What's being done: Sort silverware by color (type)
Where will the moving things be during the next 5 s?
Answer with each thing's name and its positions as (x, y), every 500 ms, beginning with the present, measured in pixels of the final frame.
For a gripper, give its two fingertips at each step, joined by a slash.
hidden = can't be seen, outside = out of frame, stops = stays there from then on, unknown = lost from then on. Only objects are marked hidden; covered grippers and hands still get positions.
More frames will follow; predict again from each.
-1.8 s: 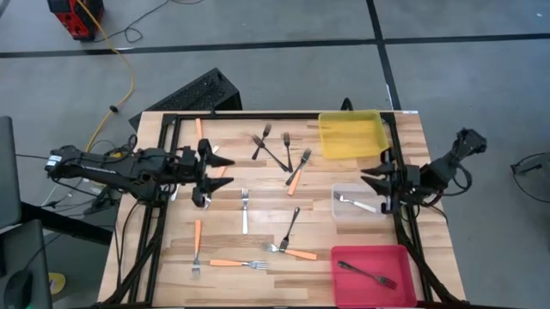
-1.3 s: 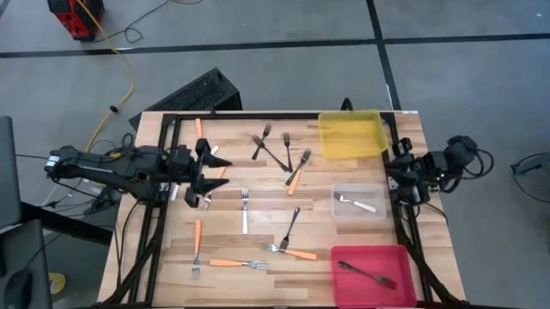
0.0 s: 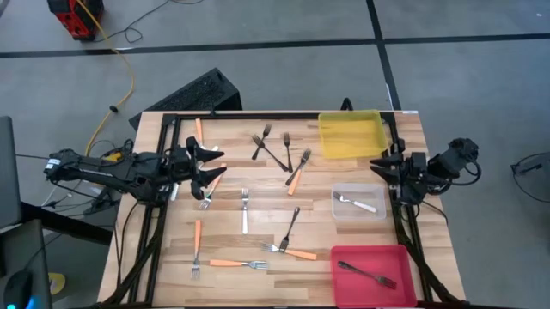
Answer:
robot's left gripper: (224, 154)/(227, 167) (224, 151)/(227, 163) (225, 148)/(228, 159) (226, 150)/(229, 160) (217, 148)/(224, 157) (220, 158)/(228, 165) (213, 161)/(223, 166) (206, 155)/(216, 160) (208, 150)/(218, 157) (207, 151)/(217, 158) (210, 154)/(220, 161)

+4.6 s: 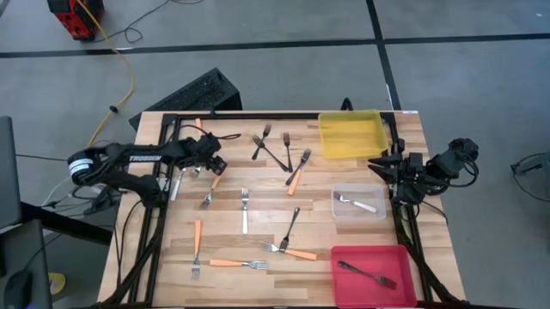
white-handled fork: (205, 160) (206, 160) (206, 160) (210, 163) (213, 160) (215, 157) (217, 154) (226, 149) (238, 145) (261, 147) (279, 149)
robot's left gripper: (208, 152)/(218, 159) (210, 154)/(220, 162) (212, 157)/(220, 162) (215, 159)/(216, 160) (222, 155)/(222, 155) (226, 150)/(226, 150) (233, 142)/(233, 142) (238, 137)/(238, 137) (257, 133)/(257, 133) (276, 135)/(276, 135) (278, 144)/(278, 144)

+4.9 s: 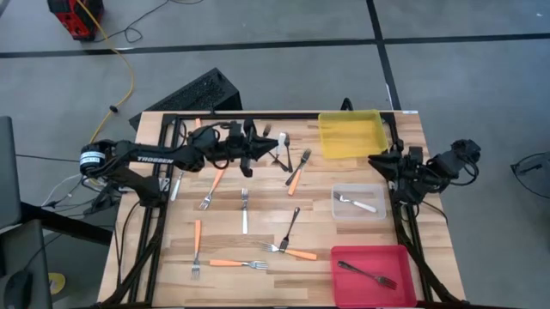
white-handled fork: (278, 149) (280, 153) (281, 158) (281, 160) (282, 162) (297, 167) (322, 175) (347, 183) (348, 185) (352, 193) (352, 199)
robot's left gripper: (278, 143)/(278, 143) (278, 146)/(278, 146) (278, 152)/(278, 152) (279, 156)/(279, 156) (279, 158)/(279, 158) (281, 161)/(281, 169) (279, 156)/(280, 169) (263, 145)/(264, 158) (238, 130)/(241, 143) (225, 118)/(231, 129) (216, 118)/(222, 129)
robot's right gripper: (368, 160)/(368, 156) (333, 164)/(336, 155) (295, 163)/(298, 149) (274, 171)/(274, 156) (274, 166)/(274, 163) (280, 166)/(281, 163) (324, 175)/(325, 173) (346, 188)/(348, 187) (348, 181)/(350, 179) (355, 189)/(356, 187) (355, 198)/(356, 196)

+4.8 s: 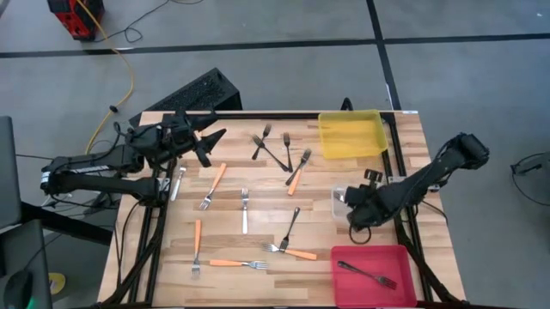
robot's right gripper: (357, 193)/(358, 191) (357, 203)/(357, 201) (358, 204)/(358, 202) (359, 203)/(359, 201) (357, 198)/(357, 195) (356, 200)/(357, 197) (358, 202)/(358, 199) stops

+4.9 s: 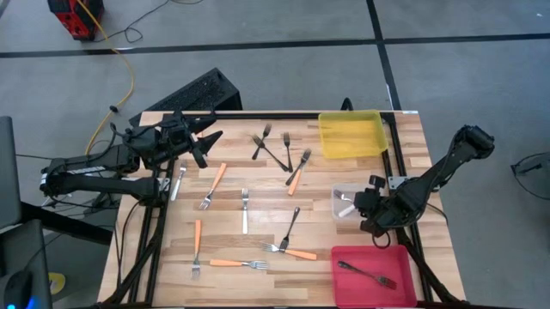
robot's left gripper: (216, 120)/(222, 130) (216, 122)/(222, 132) (218, 128)/(224, 138) (219, 132)/(224, 142) (219, 136)/(224, 146) (223, 137)/(229, 147) (228, 136)/(234, 146) stops
robot's right gripper: (356, 205)/(357, 197) (351, 203)/(353, 195) (331, 185)/(334, 177) (308, 185)/(308, 176) (306, 188)/(305, 179) (293, 184)/(293, 175) (285, 194)/(284, 184) (287, 201)/(284, 191) (287, 198)/(285, 188) (301, 192)/(299, 182) (311, 182)/(310, 172)

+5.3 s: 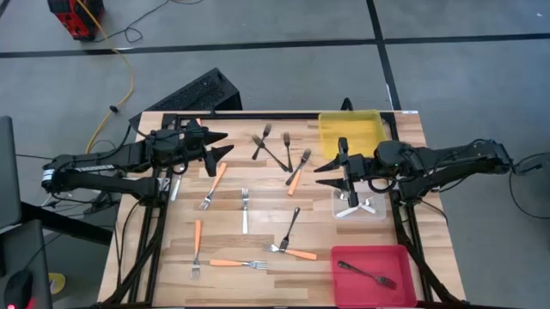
robot's left gripper: (227, 135)/(233, 145) (227, 135)/(233, 144) (227, 135)/(233, 144) (228, 137)/(233, 147) (228, 137)/(233, 147) (231, 138)/(236, 148) (238, 140)/(244, 150) (238, 140)/(243, 150) (234, 138)/(239, 148) (233, 137)/(238, 148) (229, 134)/(233, 146)
robot's right gripper: (316, 180)/(315, 171) (330, 170)/(330, 160) (335, 164)/(336, 155) (353, 154)/(354, 146) (353, 158)/(355, 149) (350, 157)/(352, 149) stops

